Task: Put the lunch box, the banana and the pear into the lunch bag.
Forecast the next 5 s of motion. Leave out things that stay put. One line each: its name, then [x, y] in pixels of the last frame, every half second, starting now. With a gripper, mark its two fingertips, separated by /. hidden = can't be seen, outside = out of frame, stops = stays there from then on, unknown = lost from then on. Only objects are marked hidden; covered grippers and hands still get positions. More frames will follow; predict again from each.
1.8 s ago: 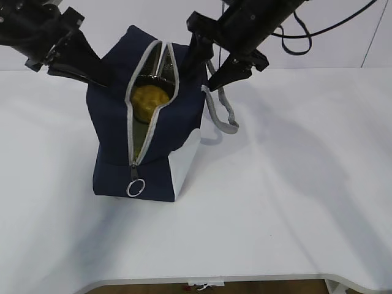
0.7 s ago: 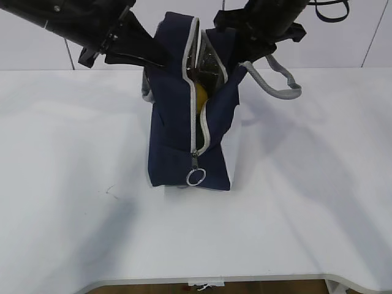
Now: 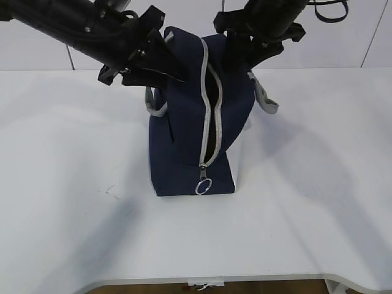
robot's left gripper: [181, 84]/[191, 75] [144, 75]/[157, 59] [64, 79]/[84, 76] [18, 87]/[38, 88] [25, 106]/[43, 107] stops
robot's right gripper: [223, 67]/[241, 68] [234, 5]/[258, 9] [285, 27]/[314, 31] [298, 55]/[327, 58] [315, 114]/[340, 107] [256, 165]/[277, 150] [242, 180]/[262, 168] [212, 201]/[231, 189] [195, 201]/[215, 190] [191, 211]/[210, 201] [188, 199]/[208, 191]

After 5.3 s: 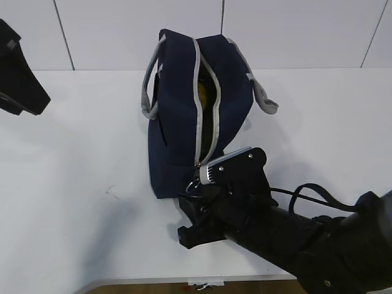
navy lunch bag: [197, 113] [198, 113] [198, 113] [198, 113] [198, 113] [198, 113] [198, 113] [198, 113] [196, 113] [187, 114] [180, 113]
robot's left gripper: [25, 107]/[43, 107] [25, 107]/[43, 107] [25, 107]/[43, 107] [25, 107]/[43, 107] [25, 107]/[43, 107] [26, 107]/[42, 107] [26, 107]/[42, 107] [26, 107]/[42, 107] [21, 107]/[37, 108] [15, 107]/[30, 110] [43, 135]/[55, 141]
robot's right gripper: [184, 203]/[203, 193] [191, 198]/[211, 190] [188, 189]/[210, 178] [177, 200]/[198, 186] [181, 201]/[202, 189] [186, 198]/[201, 190] [192, 195]/[199, 192] [198, 183]/[198, 182] [202, 173]/[203, 173] [177, 121]/[178, 121] [162, 100]/[163, 99]

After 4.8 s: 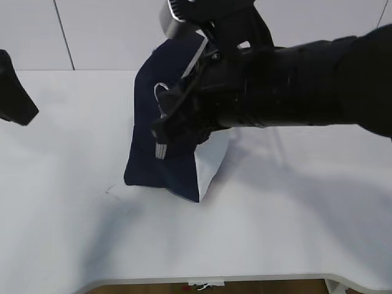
navy lunch bag: [181, 114] [179, 112] [177, 111] [177, 112] [177, 116] [176, 118] [175, 124] [174, 126] [171, 128] [170, 130] [164, 135]
robot's left gripper: [17, 112]/[30, 117] [82, 134]/[92, 140] [122, 127]/[134, 134] [147, 117]/[153, 120] [146, 130]/[146, 130] [135, 130]/[135, 130] [130, 144]/[130, 144] [125, 143]/[125, 144] [121, 146]/[121, 146] [120, 137]/[124, 141] [119, 60]/[136, 58]
robot's right gripper: [164, 103]/[165, 103] [162, 101]/[163, 101] [158, 83]/[159, 82] [158, 83]/[159, 82] [157, 79]/[158, 78] [191, 49]/[191, 49] [217, 34]/[218, 34] [227, 22]/[228, 21] [218, 35]/[219, 34] [206, 35]/[206, 35] [205, 39]/[206, 38]

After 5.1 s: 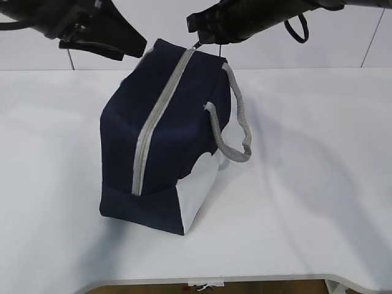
navy lunch bag: [163, 137] [158, 137] [152, 137] [147, 137] [142, 138] [137, 139] stops
robot's left gripper: [126, 51]/[143, 48] [152, 66]/[168, 63] [156, 69]/[156, 69] [144, 70]/[144, 70] [136, 65]/[136, 65] [136, 69]/[136, 69] [136, 71]/[136, 71] [129, 71]/[140, 72] [74, 46]/[91, 47] outside/[7, 40] outside
robot's right gripper: [205, 39]/[206, 39] [205, 39]/[206, 39] [205, 39]/[206, 39] [208, 61]/[209, 61] [219, 91]/[219, 91] [219, 98]/[220, 98] [217, 89]/[227, 90] [223, 65]/[239, 65] [234, 46]/[252, 45] [274, 54]/[295, 53] [348, 89]/[372, 86]

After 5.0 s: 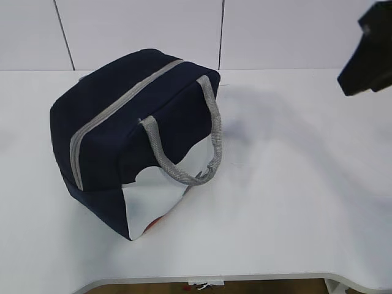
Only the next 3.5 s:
robot's right gripper: [341, 85]/[365, 82] outside outside stops

